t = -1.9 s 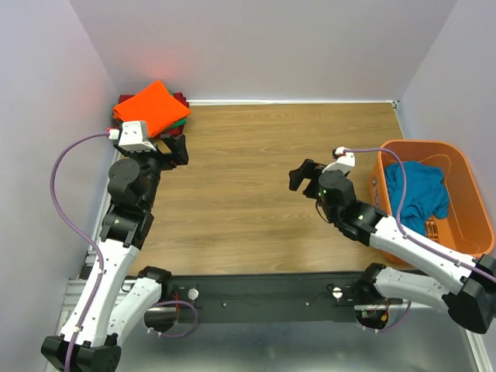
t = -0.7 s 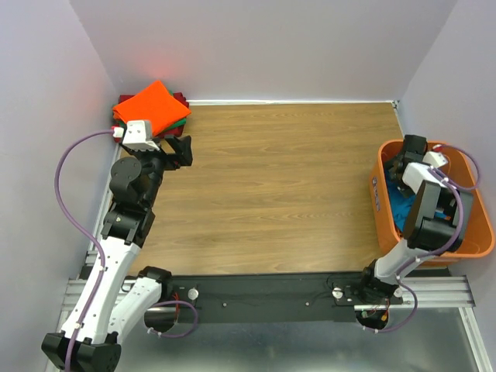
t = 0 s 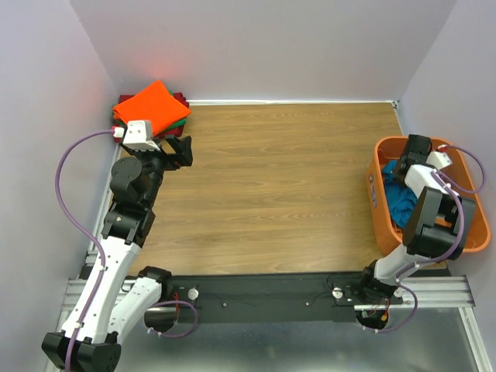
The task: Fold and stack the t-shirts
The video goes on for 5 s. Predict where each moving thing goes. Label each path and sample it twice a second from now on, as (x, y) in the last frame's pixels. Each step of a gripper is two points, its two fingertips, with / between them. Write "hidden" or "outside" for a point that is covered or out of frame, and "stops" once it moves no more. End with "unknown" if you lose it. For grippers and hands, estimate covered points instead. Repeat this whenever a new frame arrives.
teal t-shirt: (411, 192) (412, 155) (365, 120) (258, 153) (225, 179) (223, 178) (222, 178) (230, 173) (237, 155) (230, 142) (201, 132)
robot's left gripper: (160, 139)/(189, 136) (160, 139)/(189, 136) (159, 139)/(189, 136) (159, 139)/(189, 136) (176, 159)/(196, 154) (204, 196)/(219, 191) (212, 207)/(226, 203) (217, 185)/(217, 185) (162, 130)/(162, 130) (137, 111)/(137, 111) (75, 76)/(75, 76)
robot's right gripper: (400, 179)/(401, 180) (423, 145)/(424, 146) (430, 81)/(431, 82) (263, 146)/(286, 148) (257, 196)/(279, 196) (254, 201)/(264, 202) (260, 199)/(262, 199) (270, 180)/(270, 180) (316, 108)/(316, 108) (322, 76)/(322, 76) (299, 53)/(299, 53)

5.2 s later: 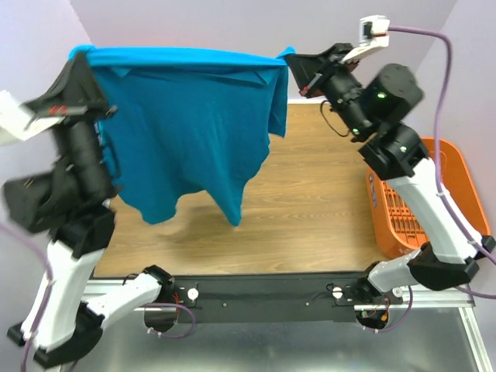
teal t-shirt: (186, 126) (249, 153) (279, 170) (278, 170) (271, 171) (262, 177) (262, 177) (262, 177) (265, 157) (273, 152) (269, 191)
robot's left gripper: (81, 49)/(81, 49) (228, 56)/(241, 54) (210, 116)/(217, 113) (233, 180)/(234, 180) (216, 164)/(216, 164) (213, 160)/(213, 160) (196, 202)/(204, 196) (201, 193)/(201, 193) (173, 135)/(173, 135) (152, 121)/(152, 121) (182, 152)/(193, 147)
robot's right gripper: (289, 54)/(289, 54) (320, 110)/(328, 113) (322, 141)/(341, 150) (317, 161)/(335, 169) (279, 183)/(299, 188) (273, 173)/(294, 178) (319, 177)/(342, 184) (325, 183)/(327, 183) (347, 133)/(347, 133) (369, 103)/(369, 103) (322, 136)/(342, 144)

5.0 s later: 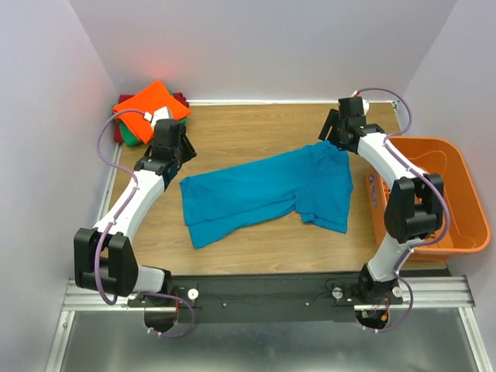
teal t-shirt: (269, 191) (269, 191) (269, 191) (269, 191) (269, 191) (269, 191) (253, 192) stops
robot's left gripper: (182, 153)/(193, 147) (183, 202)/(190, 196) (182, 217)/(187, 211) (181, 219)/(187, 213) (186, 215)/(186, 215) (177, 185)/(177, 185) (163, 172)/(163, 172) (166, 170)/(166, 170) stops
robot's right gripper: (322, 136)/(342, 144) (329, 165)/(348, 175) (327, 176)/(346, 186) (327, 177)/(345, 186) (327, 177)/(345, 187) (328, 178)/(347, 188) (327, 179)/(345, 188) (328, 175)/(339, 181) (329, 175)/(337, 180) (329, 177)/(337, 181) (331, 179)/(335, 181)

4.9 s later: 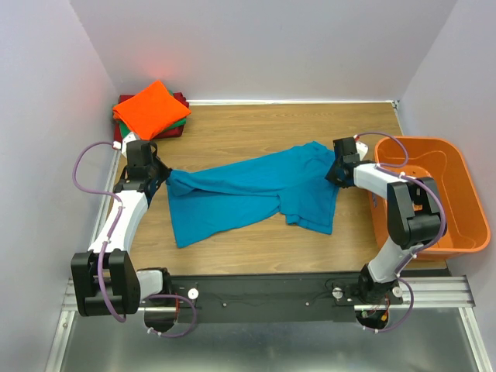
teal t-shirt: (253, 192) (253, 192) (255, 176) (265, 152) (252, 136) (259, 89) (267, 151) (265, 162) (263, 163) stops
robot's left gripper: (167, 169)/(167, 169) (167, 167)/(167, 167) (145, 124)/(145, 124) (109, 103)/(109, 103) (150, 52)/(150, 52) (147, 59)/(147, 59) (181, 178)/(181, 178) (167, 184)/(167, 184) (165, 198)/(165, 198) (168, 195)/(168, 195) (168, 194)/(168, 194)
robot's right gripper: (330, 179)/(336, 182) (333, 175)/(333, 175) (360, 112)/(360, 112) (406, 89)/(406, 89) (354, 62)/(354, 62) (365, 77)/(365, 77) (336, 184)/(336, 184) (343, 180)/(344, 181) (339, 189)/(354, 199) (317, 217)/(329, 223) (309, 222)/(323, 226)

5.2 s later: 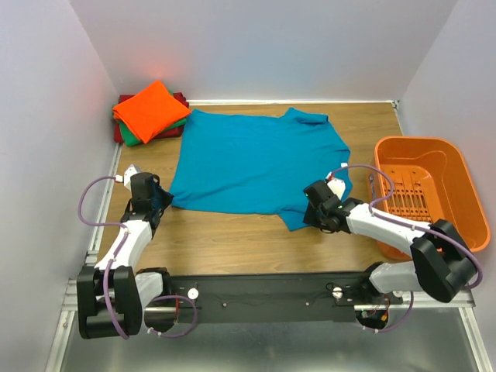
teal t-shirt: (262, 164) (262, 164) (263, 169) (263, 171) (263, 171) (263, 171) (263, 171) (263, 172) (263, 176) (262, 178) (262, 173)
robot's left gripper: (169, 194)/(169, 194) (169, 195)/(169, 195) (166, 197)/(169, 194) (159, 207)/(165, 199) (165, 212)/(171, 205) (168, 206)/(168, 206) (167, 200)/(167, 200) (167, 200)/(167, 200) (162, 200)/(162, 200) (162, 197)/(162, 197) (176, 173)/(176, 173)
robot's right gripper: (306, 219)/(321, 223) (311, 220)/(311, 220) (310, 231)/(311, 231) (310, 220)/(323, 224) (322, 207)/(338, 213) (328, 215)/(343, 222) (320, 226)/(332, 234) (304, 241)/(307, 242) (316, 240)/(316, 240) (322, 228)/(322, 228) (316, 195)/(316, 195)

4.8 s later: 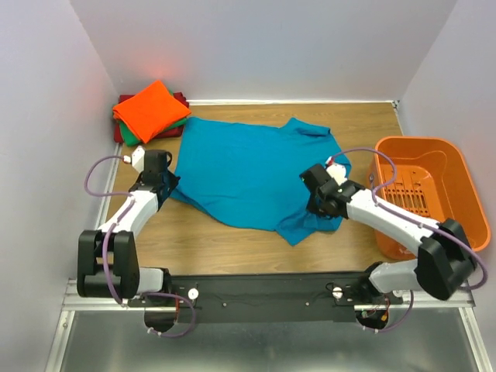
teal t-shirt: (262, 176) (262, 169) (261, 164) stops
robot's left gripper: (173, 181)/(173, 181) (178, 173)/(178, 173) (178, 164)/(178, 164) (176, 161)/(176, 161) (173, 159)/(173, 159) (175, 158)/(175, 158) (176, 158)/(176, 158) (173, 157)/(173, 157) (175, 151)/(175, 151) (166, 162)/(174, 153) (172, 185)/(177, 178)
robot's right gripper: (313, 208)/(313, 208) (318, 183)/(318, 183) (327, 175)/(327, 175) (333, 172)/(333, 172) (333, 172)/(333, 172) (330, 167)/(330, 167) (329, 164)/(329, 164) (331, 163)/(331, 163) (332, 165)/(332, 165) (320, 164)/(336, 173) (315, 180)/(327, 187)

